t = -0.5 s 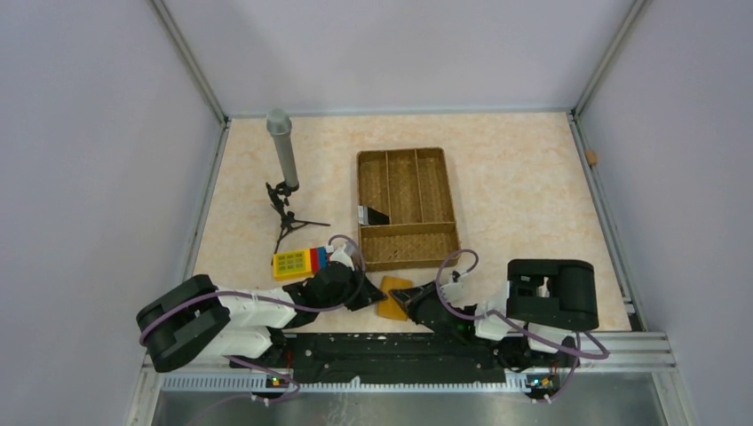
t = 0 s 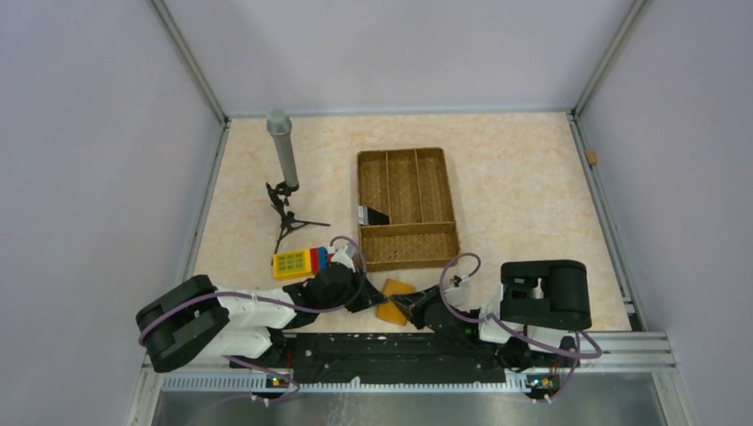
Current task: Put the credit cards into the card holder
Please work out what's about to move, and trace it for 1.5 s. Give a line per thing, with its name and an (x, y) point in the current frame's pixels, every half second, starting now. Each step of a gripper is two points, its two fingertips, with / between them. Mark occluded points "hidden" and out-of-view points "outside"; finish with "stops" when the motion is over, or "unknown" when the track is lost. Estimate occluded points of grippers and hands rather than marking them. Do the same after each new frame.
robot's left gripper: (384, 298)/(385, 297) (373, 291)/(384, 288) (342, 265)/(369, 262) (279, 230)/(309, 218)
robot's right gripper: (394, 300)/(394, 300) (408, 302)/(408, 302) (424, 258)/(446, 258) (496, 223)/(521, 230)

